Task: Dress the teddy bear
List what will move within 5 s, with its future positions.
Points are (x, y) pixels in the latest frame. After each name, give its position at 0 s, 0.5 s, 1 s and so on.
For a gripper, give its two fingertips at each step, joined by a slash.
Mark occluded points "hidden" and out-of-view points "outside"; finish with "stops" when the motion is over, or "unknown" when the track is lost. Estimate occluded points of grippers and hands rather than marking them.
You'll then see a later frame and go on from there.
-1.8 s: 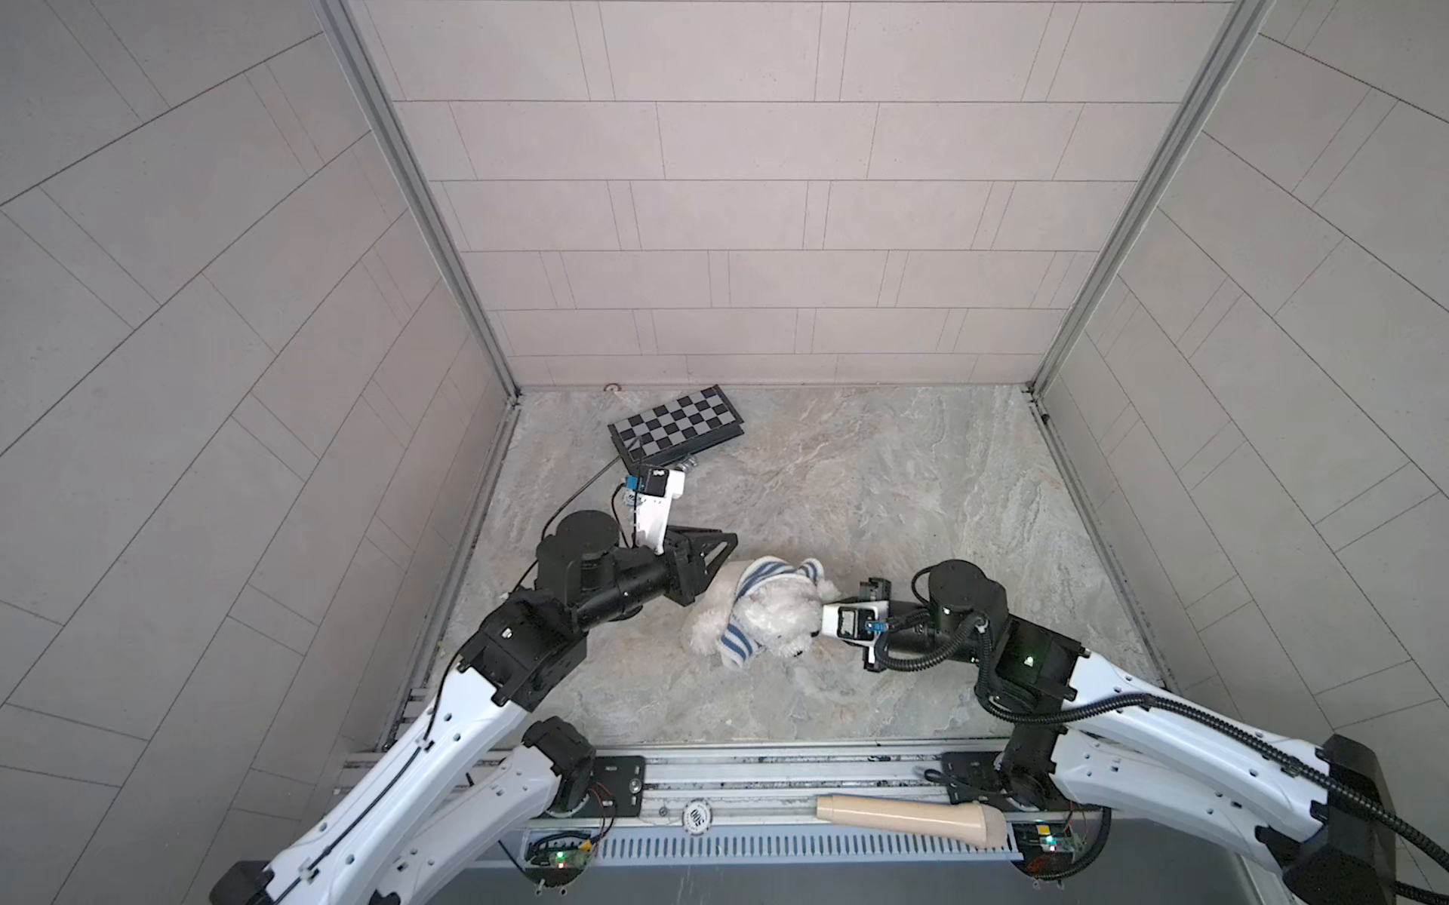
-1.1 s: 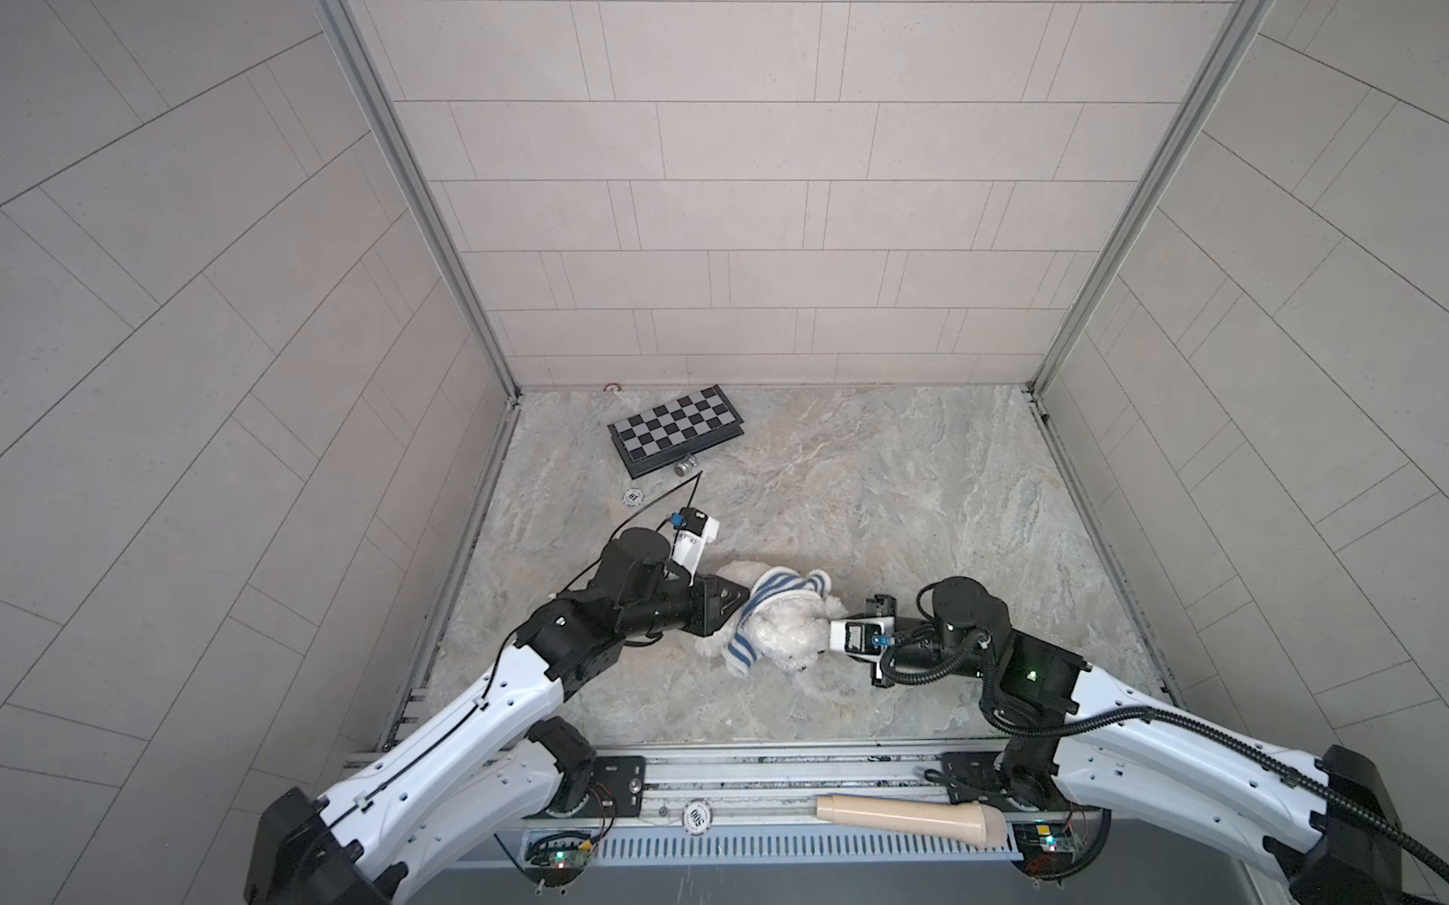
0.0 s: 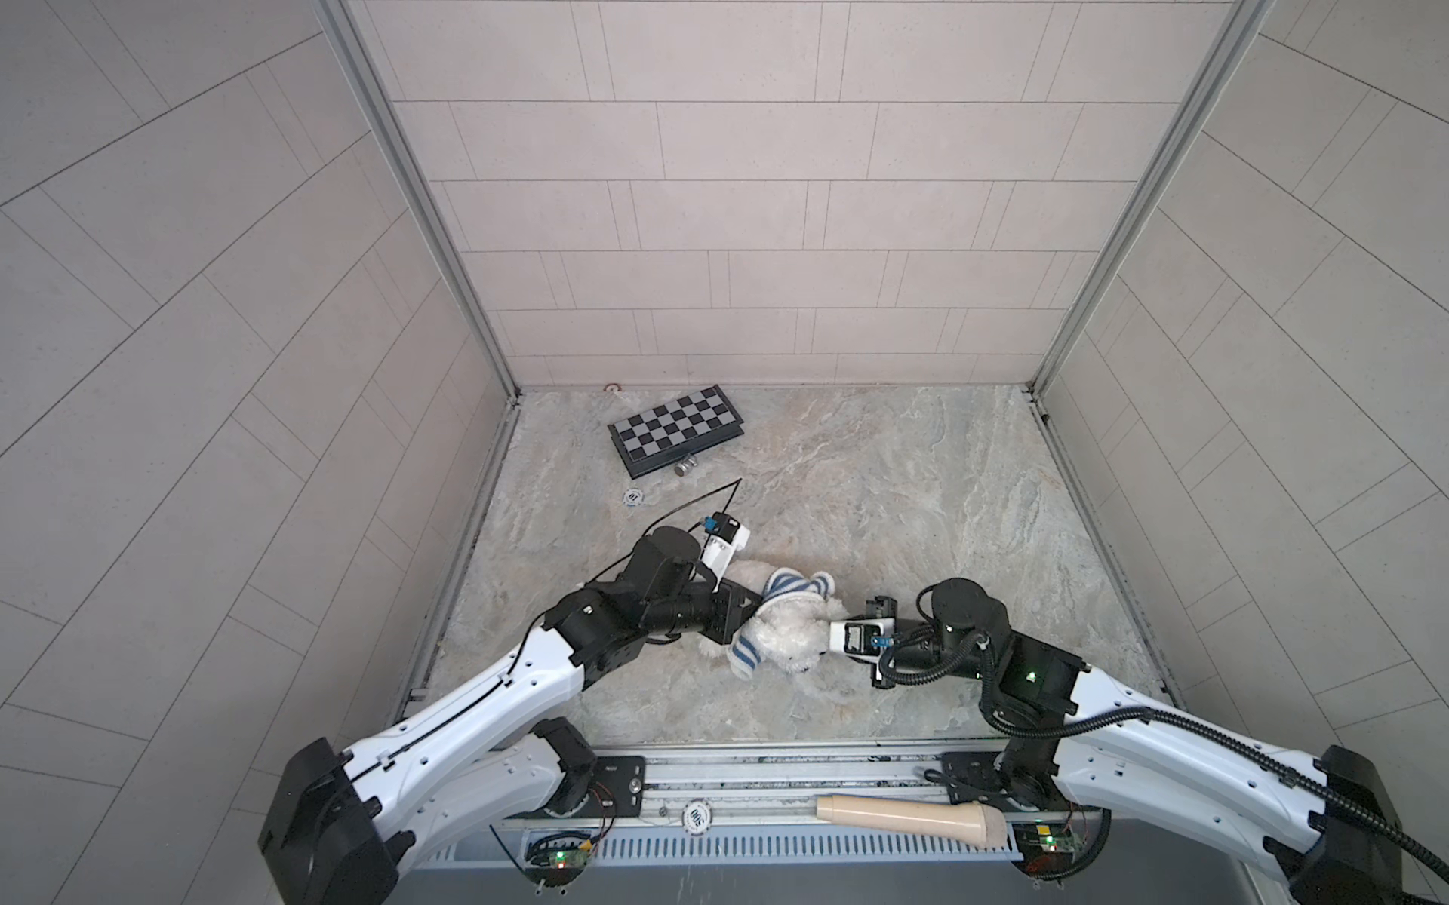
white teddy bear: (772, 618) (774, 615) (780, 615) (774, 610) (764, 591) (765, 568) (762, 550) (760, 546) (785, 532) (789, 526) (774, 529)
blue and white striped sweater: (768, 615) (763, 611) (760, 612) (756, 609) (753, 604) (752, 575) (754, 559) (755, 557) (776, 538) (775, 532) (757, 540)
left gripper: (763, 595)/(758, 604) (745, 586)/(740, 595) (728, 584)/(725, 591) (724, 585)/(721, 591) (725, 573)/(721, 580) (712, 553)/(707, 567) (706, 550)/(697, 577) (701, 553)/(694, 577) (711, 551)/(708, 563) (726, 537)/(724, 545) (738, 523)/(735, 532)
right gripper: (831, 622)/(829, 636) (844, 613)/(844, 627) (855, 608)/(857, 620) (845, 590)/(845, 602) (821, 557)/(819, 563) (824, 541)/(821, 548) (815, 523)/(813, 529) (812, 512)/(809, 519) (831, 500)/(829, 506) (834, 504)/(831, 511) (823, 519)/(820, 526)

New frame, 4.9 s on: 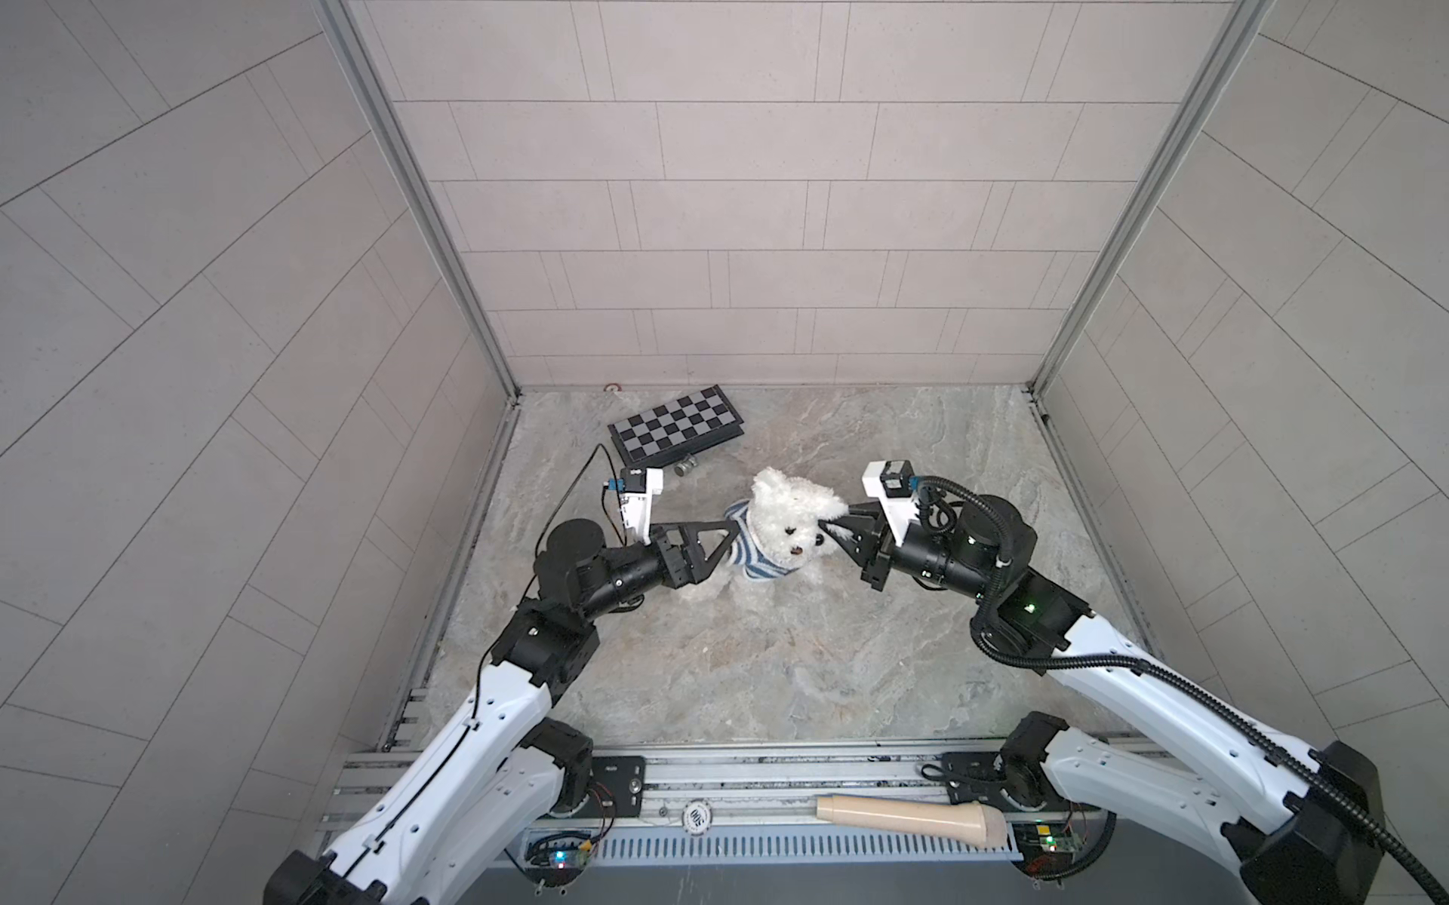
white teddy bear: (774, 529) (774, 528) (772, 527) (753, 535) (735, 560) (738, 584) (738, 595) (734, 598) (729, 597) (729, 596) (740, 592)
blue and white striped sweater: (758, 541) (754, 538) (745, 531) (743, 530) (748, 552) (748, 578) (743, 593) (738, 601) (737, 601) (741, 600) (749, 596)
left gripper: (738, 523)/(736, 532) (736, 526)/(734, 533) (735, 524)/(732, 531) (731, 535)/(728, 545) (735, 569)/(731, 582) (741, 592)/(737, 602) (736, 591)/(731, 605) (730, 602)/(726, 614) (728, 614)/(724, 623) stops
right gripper: (822, 518)/(820, 525) (825, 521)/(821, 528) (846, 516)/(810, 547) (839, 510)/(804, 550) (836, 520)/(805, 554) (838, 546)/(804, 572) (815, 575)/(784, 601) (803, 587)/(774, 613) (799, 589)/(776, 611) (799, 590)/(785, 605) (809, 586)/(801, 597)

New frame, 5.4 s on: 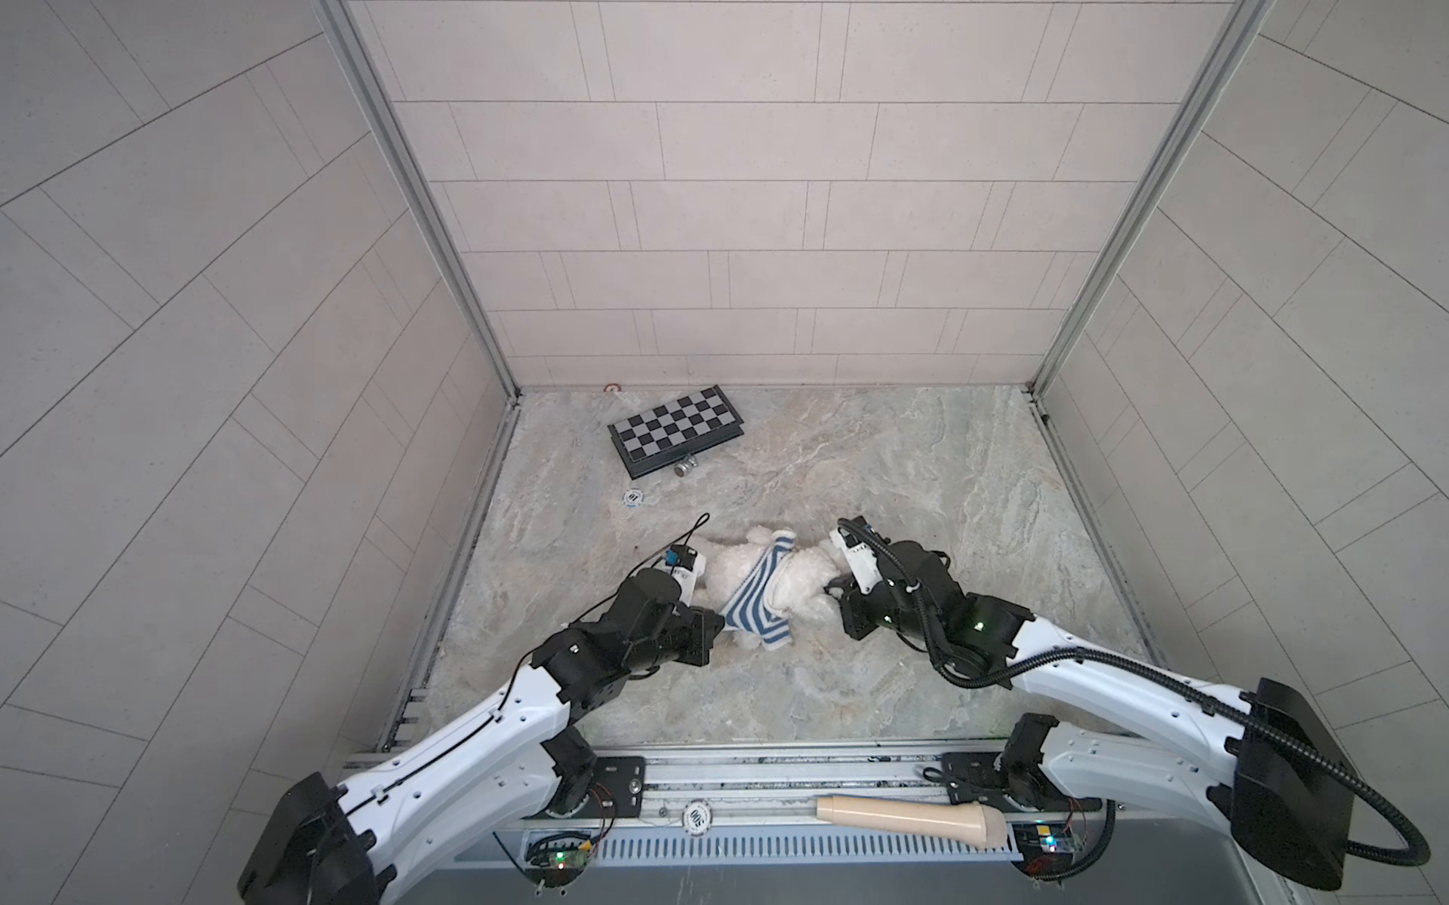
white teddy bear: (765, 581) (790, 575) (795, 575) (799, 573) (803, 572) (809, 569) (814, 554) (816, 544) (811, 543) (805, 549) (788, 588)
blue and white striped sweater: (758, 593) (786, 581) (787, 586) (784, 585) (794, 584) (792, 578) (798, 564) (801, 554) (797, 552) (791, 552) (783, 591)
left gripper: (724, 615)/(722, 622) (774, 624)/(770, 631) (763, 616)/(760, 623) (752, 610)/(749, 617) (769, 614)/(767, 624) (762, 601)/(759, 610) (775, 610)/(773, 619) (791, 608)/(788, 616) (797, 591)/(792, 597) (785, 587)/(780, 593) (781, 602)/(777, 609)
right gripper: (831, 579)/(824, 588) (844, 575)/(838, 581) (853, 578)/(846, 585) (858, 577)/(851, 584) (858, 575)/(851, 582) (860, 573)/(853, 580) (862, 563)/(855, 570) (860, 557)/(853, 564) (854, 554)/(844, 561) (852, 550)/(838, 555) (863, 548)/(829, 572)

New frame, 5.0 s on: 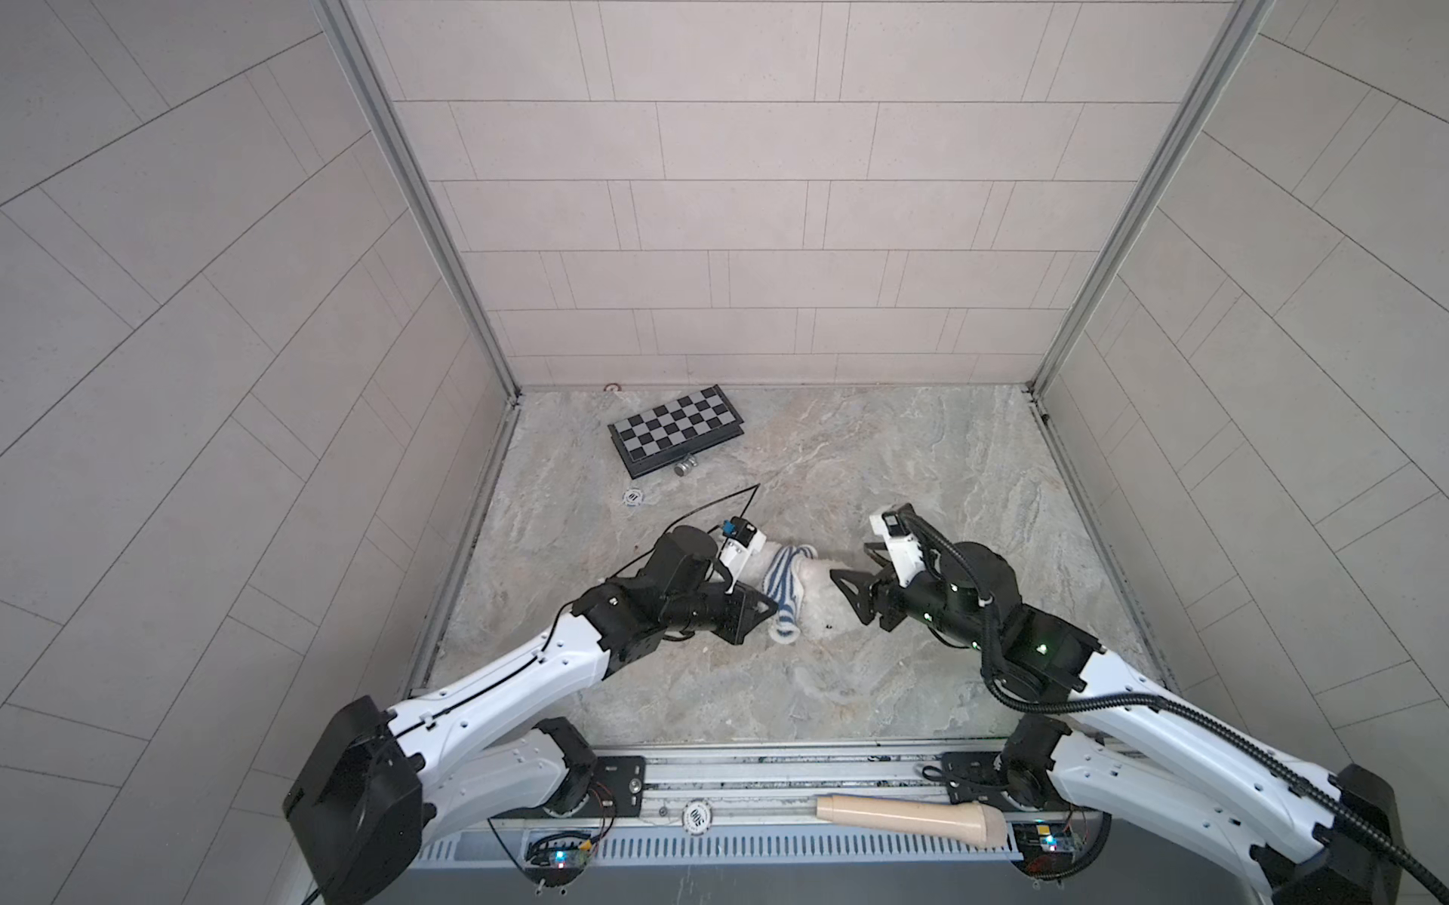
left gripper: (781, 602)/(777, 609) (772, 613)/(768, 620) (772, 611)/(770, 618) (767, 598)/(764, 605) (754, 593)/(752, 599) (763, 591)/(761, 597) (767, 585)/(764, 594) (772, 584)/(768, 593) (756, 589)/(752, 598) (740, 595)/(737, 604) (748, 574)/(745, 583)
right gripper: (863, 548)/(829, 572) (844, 575)/(817, 615) (824, 584)/(806, 620) (824, 586)/(810, 613) (824, 586)/(809, 610) (824, 586)/(808, 609) (824, 586)/(808, 609) (826, 584)/(813, 606) (836, 585)/(823, 603) stops

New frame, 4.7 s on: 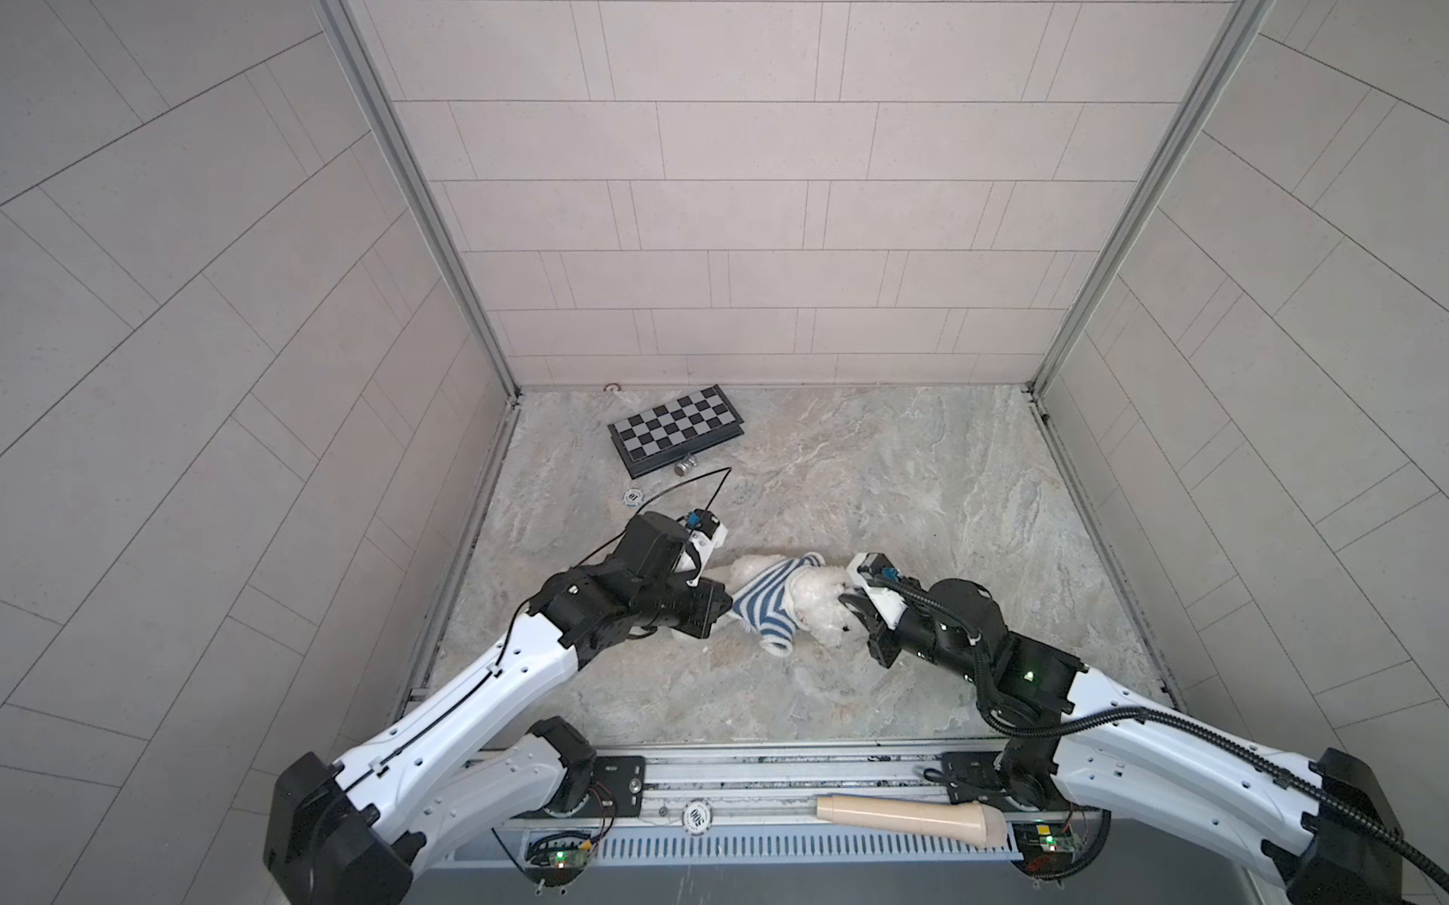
white teddy bear: (790, 600) (788, 593) (790, 588) (777, 588) (767, 588) (764, 587) (761, 584) (763, 583) (768, 589) (776, 603) (784, 598)
left gripper: (733, 597)/(731, 606) (758, 559)/(754, 568) (744, 562)/(741, 571) (739, 592)/(736, 599) (741, 588)/(739, 599) (746, 587)/(742, 607) (752, 591)/(749, 613) (748, 589)/(745, 604) (736, 583)/(732, 592) (726, 582)/(729, 592) (726, 580)/(746, 594)
right gripper: (849, 586)/(838, 597) (835, 579)/(820, 591) (829, 574)/(821, 582) (811, 571)/(806, 577) (804, 572)/(799, 579) (804, 572)/(800, 579) (806, 570)/(801, 577) (811, 568)/(806, 575) (819, 578)/(814, 585) (824, 595)/(816, 605) (834, 586)/(822, 596)

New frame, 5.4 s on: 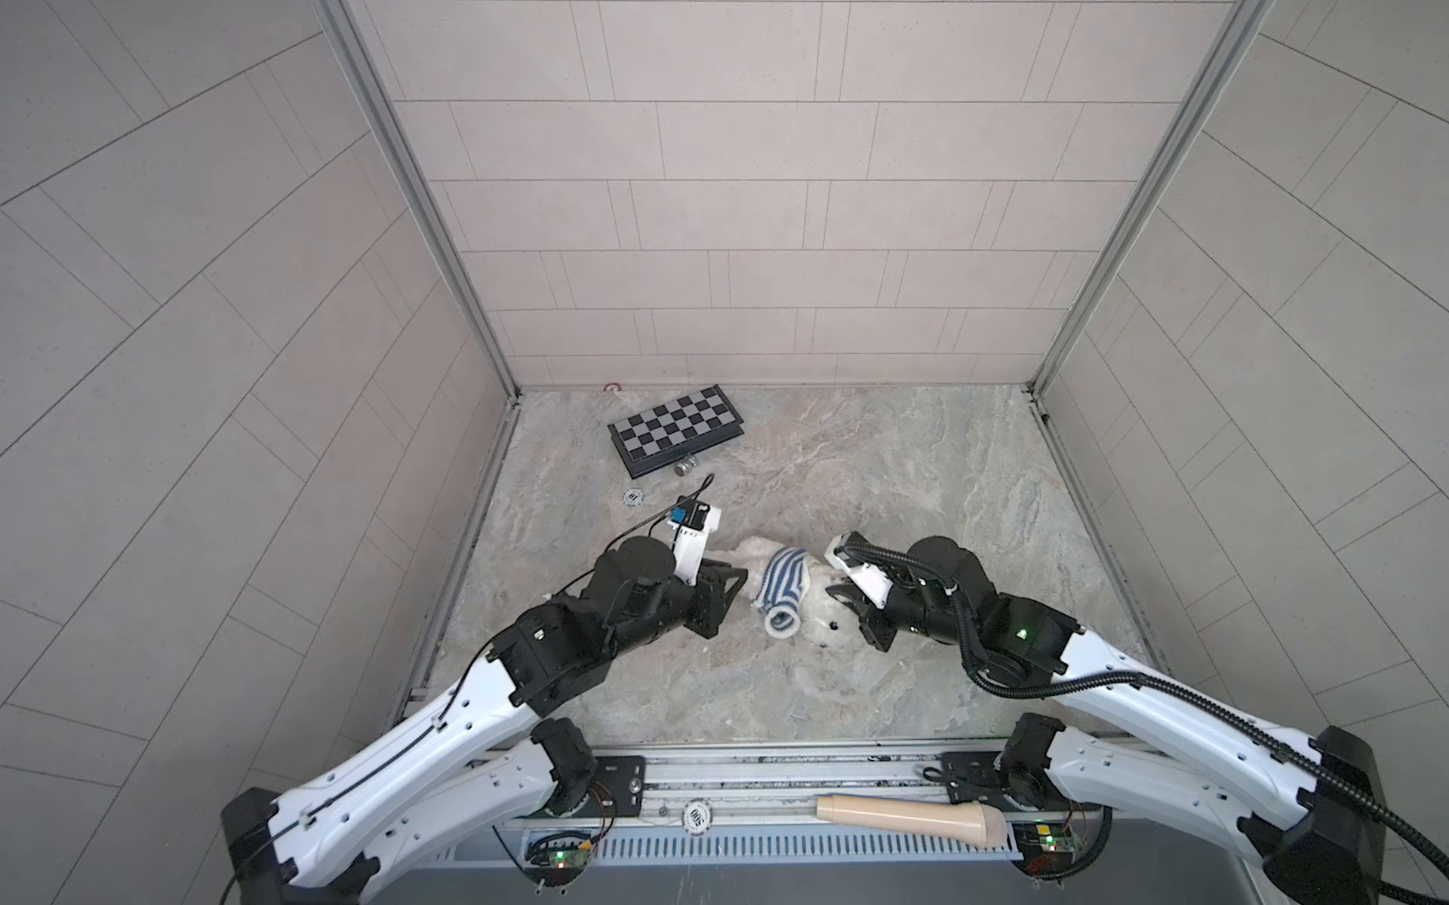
white teddy bear: (788, 593) (790, 593) (790, 593) (788, 593) (788, 593) (795, 593) (795, 602) (797, 602) (777, 595) (749, 609) (752, 624)
blue and white striped sweater: (781, 591) (783, 591) (783, 593) (781, 595) (781, 595) (763, 588) (761, 600) (763, 600) (752, 595) (738, 609) (745, 627)
left gripper: (733, 563)/(749, 572) (772, 568)/(783, 588) (770, 566)/(777, 586) (772, 561)/(777, 581) (774, 561)/(779, 577) (733, 561)/(731, 572) (727, 572)/(724, 581) (731, 572)/(727, 584) (736, 579)/(731, 588) (724, 575)/(720, 584) (747, 593)/(743, 602)
right gripper: (838, 579)/(824, 591) (838, 579)/(824, 591) (838, 581)/(824, 593) (835, 581)/(824, 593) (835, 581)/(824, 593) (844, 581)/(833, 593) (849, 593)/(835, 604) (849, 595)/(835, 606) (829, 586)/(817, 597) (808, 602)/(804, 618) (811, 620)/(806, 636)

